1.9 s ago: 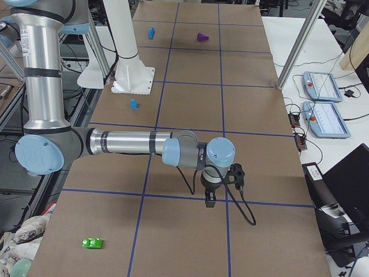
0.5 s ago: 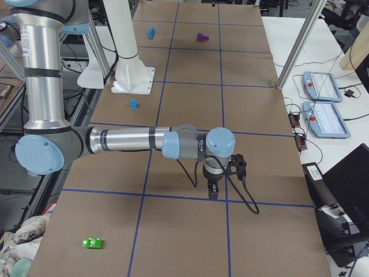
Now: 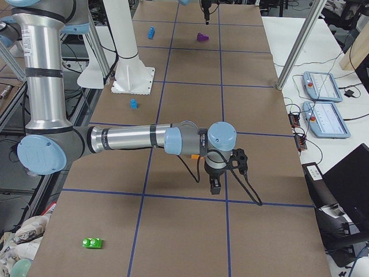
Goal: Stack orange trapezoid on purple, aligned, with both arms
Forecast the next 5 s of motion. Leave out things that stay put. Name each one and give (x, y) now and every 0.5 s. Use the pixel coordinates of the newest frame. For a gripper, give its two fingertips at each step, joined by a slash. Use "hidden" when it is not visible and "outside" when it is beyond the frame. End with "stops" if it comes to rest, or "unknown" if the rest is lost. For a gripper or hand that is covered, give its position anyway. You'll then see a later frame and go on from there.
purple trapezoid block: (202, 38) (202, 38) (202, 38) (202, 38) (205, 39) (208, 44) (211, 56) (212, 72) (212, 81) stops
robot's left gripper: (205, 20)/(207, 26) (200, 30)/(202, 36) (201, 34)/(202, 40) (202, 36)/(203, 41) (202, 38)/(203, 41) (209, 44)/(209, 47) (211, 59)/(210, 62) (215, 73)/(213, 76) (213, 81)/(211, 84) (211, 83)/(209, 86) (212, 82)/(208, 87)

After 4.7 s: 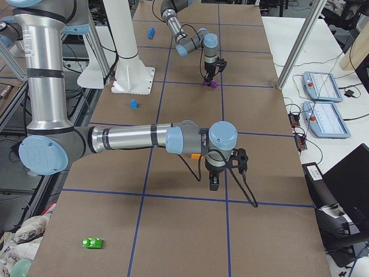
orange trapezoid block: (197, 154) (197, 154) (197, 154) (197, 154) (197, 154) (197, 154) (197, 154) (200, 142) (206, 121) (211, 100) (212, 81)
robot's left gripper: (211, 83)/(209, 86) (213, 80)/(208, 87) (220, 73)/(216, 80) (223, 58)/(219, 67) (219, 45)/(215, 53) (219, 44)/(214, 52) (218, 45)/(213, 53) (218, 45)/(214, 53) (219, 44)/(214, 52) (219, 39)/(215, 47) (218, 26)/(214, 34)
robot's right gripper: (212, 166)/(212, 186) (212, 165)/(212, 186) (211, 153)/(212, 172) (204, 147)/(205, 164) (197, 148)/(197, 163) (195, 146)/(195, 161) (195, 149)/(195, 162) (195, 151)/(195, 157) (200, 135)/(200, 140) (210, 99)/(209, 103) (210, 78)/(209, 81)

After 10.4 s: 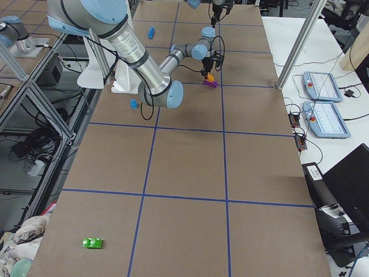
robot's left gripper: (217, 22)/(213, 29) (217, 22)/(213, 29) (217, 22)/(213, 29) (220, 13)/(215, 20) outside/(214, 3) outside outside outside outside/(208, 1) stops
robot's right gripper: (208, 77)/(205, 79) (209, 74)/(205, 80) (214, 67)/(208, 75) (217, 77)/(214, 87) (229, 117)/(230, 131) (222, 165)/(223, 183) (217, 175)/(217, 195) (213, 166)/(213, 186) (209, 169)/(209, 188) (208, 169)/(207, 189) (204, 170)/(204, 190)

